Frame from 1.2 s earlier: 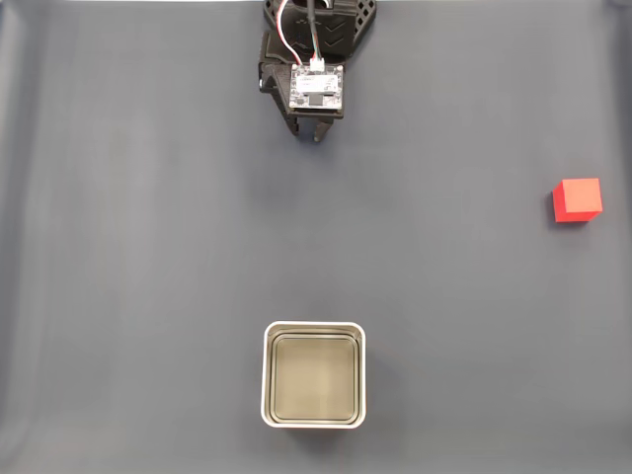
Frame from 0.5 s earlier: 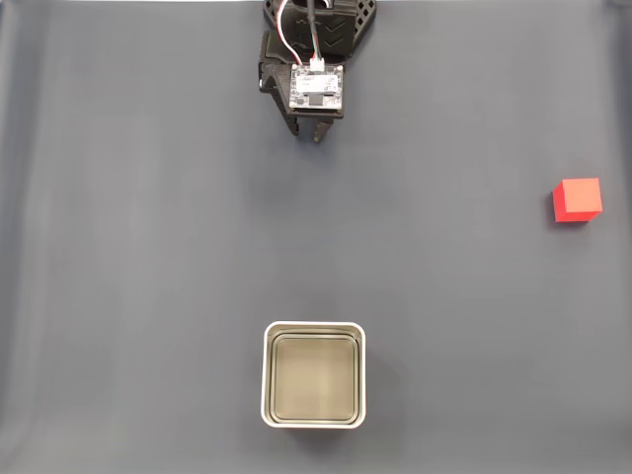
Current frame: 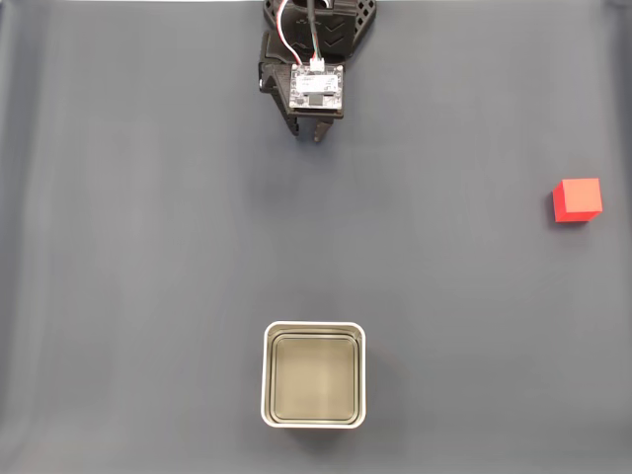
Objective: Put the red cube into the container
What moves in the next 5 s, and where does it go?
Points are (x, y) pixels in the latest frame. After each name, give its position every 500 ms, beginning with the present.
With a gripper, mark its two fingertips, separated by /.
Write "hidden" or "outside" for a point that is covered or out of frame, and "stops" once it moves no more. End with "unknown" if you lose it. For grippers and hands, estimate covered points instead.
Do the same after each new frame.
red cube: (578, 199) (578, 199) (578, 199) (578, 199) (578, 199) (578, 199) (578, 199) (578, 199) (578, 199) (575, 200) (529, 224)
gripper: (300, 123)/(309, 123) (296, 149)/(296, 149) (305, 177)/(305, 177) (391, 166)/(393, 166) (501, 164)/(539, 161) (549, 180)/outside (554, 191)/outside (556, 195)/outside (555, 193)/outside (547, 193)/(581, 192) (535, 188)/(557, 186)

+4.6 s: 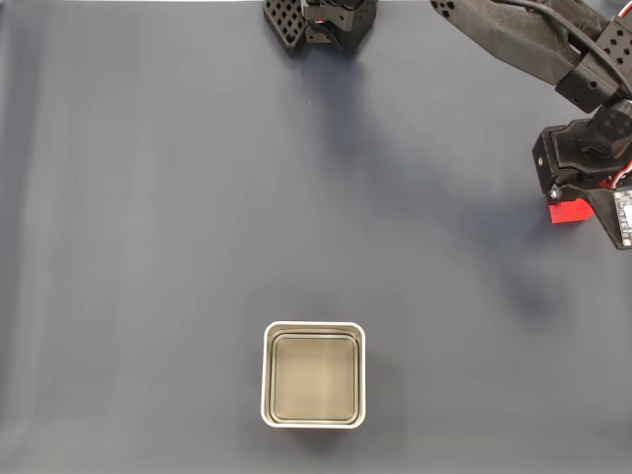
red cube: (575, 200) (517, 230) (460, 260) (321, 325) (309, 356) (307, 365) (318, 372) (327, 378) stops
gripper: (545, 192)/(572, 191) (536, 199)/(559, 196) (435, 255)/(464, 252) (300, 314)/(329, 318) (290, 350)/(318, 355) (286, 362)/(313, 367) (285, 372)/(368, 389) (284, 373)/(384, 391) (279, 356)/(283, 357) (287, 224)/(287, 224) (299, 177)/(299, 177)

